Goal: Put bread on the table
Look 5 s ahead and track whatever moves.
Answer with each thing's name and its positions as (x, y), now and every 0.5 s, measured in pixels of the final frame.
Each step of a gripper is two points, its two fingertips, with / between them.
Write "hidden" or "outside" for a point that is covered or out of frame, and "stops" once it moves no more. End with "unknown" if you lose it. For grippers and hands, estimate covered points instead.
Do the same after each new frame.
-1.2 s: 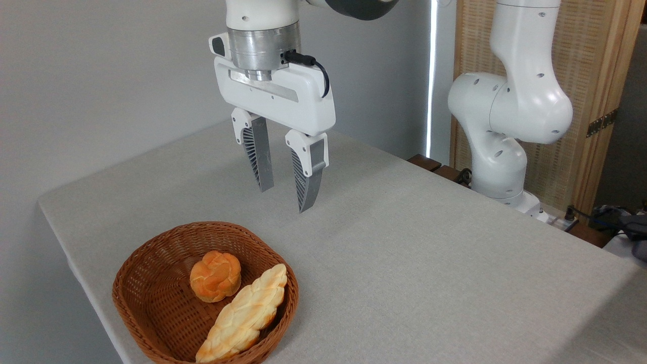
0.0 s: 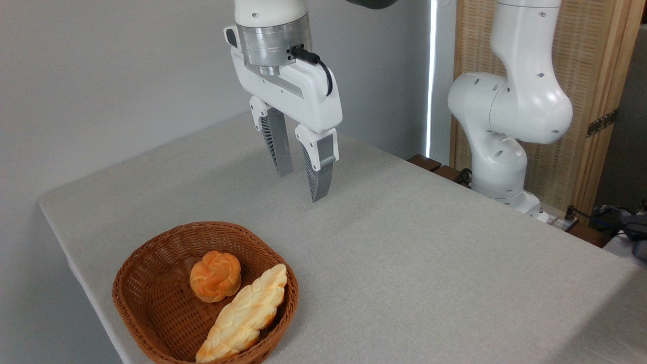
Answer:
long braided bread loaf: (245, 314) (245, 314) (245, 314) (245, 314) (245, 314) (245, 314) (245, 314) (245, 314) (242, 316) (236, 317) (242, 301)
robot gripper: (286, 174)/(319, 198) (286, 174)/(319, 199) (281, 178)/(313, 204) (265, 202)/(296, 230) (252, 229)/(285, 258) (240, 256)/(273, 286) (246, 269)/(276, 297) (251, 271)/(279, 299) (254, 276)/(274, 295) (255, 278)/(264, 286) (251, 256)/(260, 263)

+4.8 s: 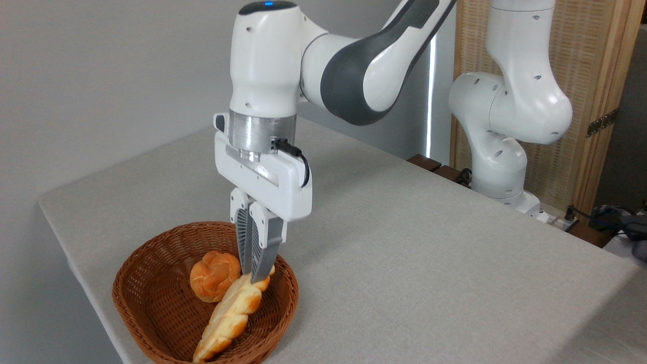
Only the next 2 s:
long braided bread loaf: (231, 313) (262, 277) (313, 271) (354, 299) (354, 299)
robot gripper: (249, 274)/(258, 280) (271, 232)/(280, 239) (313, 204)/(321, 209) (317, 187)/(332, 198) (294, 176)/(319, 194)

